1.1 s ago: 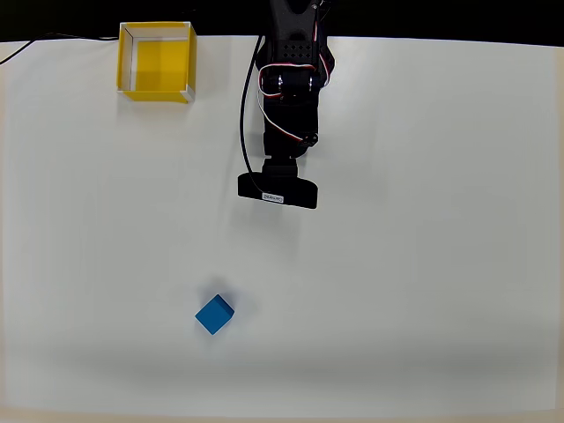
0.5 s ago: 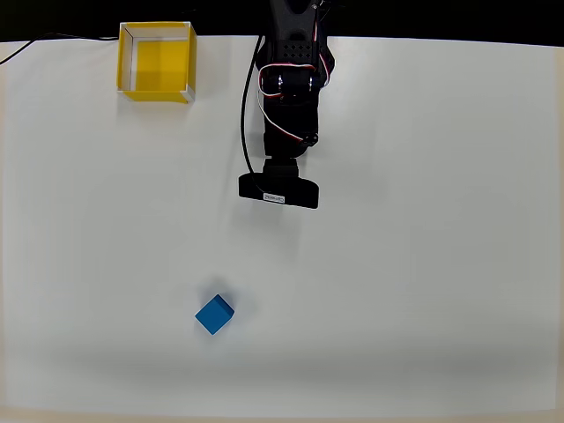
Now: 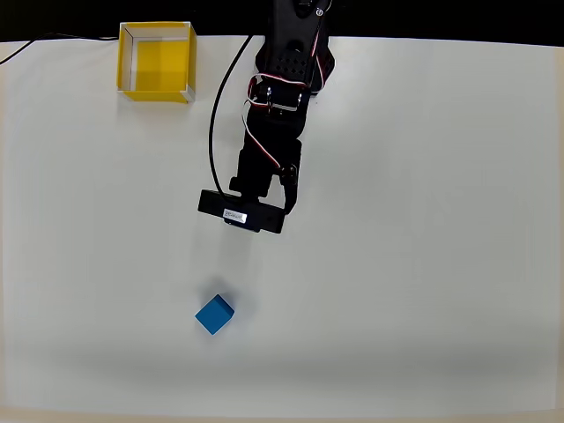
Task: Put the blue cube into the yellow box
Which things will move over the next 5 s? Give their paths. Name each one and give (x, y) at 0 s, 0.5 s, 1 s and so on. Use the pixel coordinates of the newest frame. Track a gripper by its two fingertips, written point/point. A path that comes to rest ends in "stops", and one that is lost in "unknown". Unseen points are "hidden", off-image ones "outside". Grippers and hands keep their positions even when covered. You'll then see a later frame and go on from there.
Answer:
blue cube: (215, 315) (215, 315) (215, 315) (214, 315) (215, 315) (215, 315) (215, 316) (205, 318) (153, 295) (84, 238) (59, 127)
gripper: (259, 207)/(279, 211) (211, 247)/(260, 268) (188, 278)/(233, 301) (183, 305)/(227, 327) (190, 321)/(234, 340) (198, 322)/(231, 336) (199, 322)/(229, 334) (193, 321)/(221, 333) (148, 317)/(177, 334) (61, 235)/(80, 263) (56, 111)/(61, 145)

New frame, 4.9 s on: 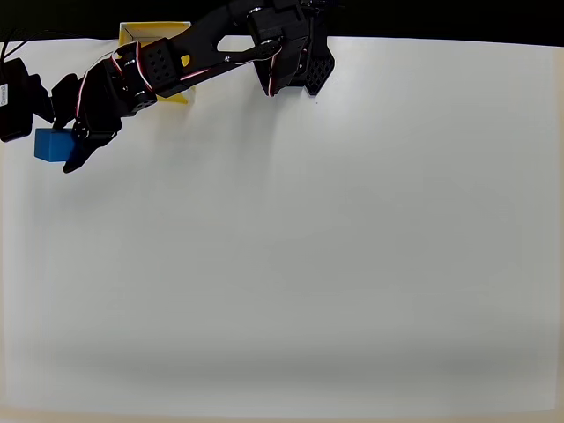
blue cube: (55, 145) (77, 69) (108, 50) (131, 50) (145, 62) stops
gripper: (52, 131)/(59, 164) (79, 55)/(78, 89) (113, 41)/(108, 73) (137, 43)/(132, 74) (138, 36)/(131, 73) (134, 34)/(134, 35) (139, 119)/(139, 119) (256, 197)/(256, 197) (294, 183)/(294, 183) (285, 157)/(285, 157) (285, 157)/(285, 157)

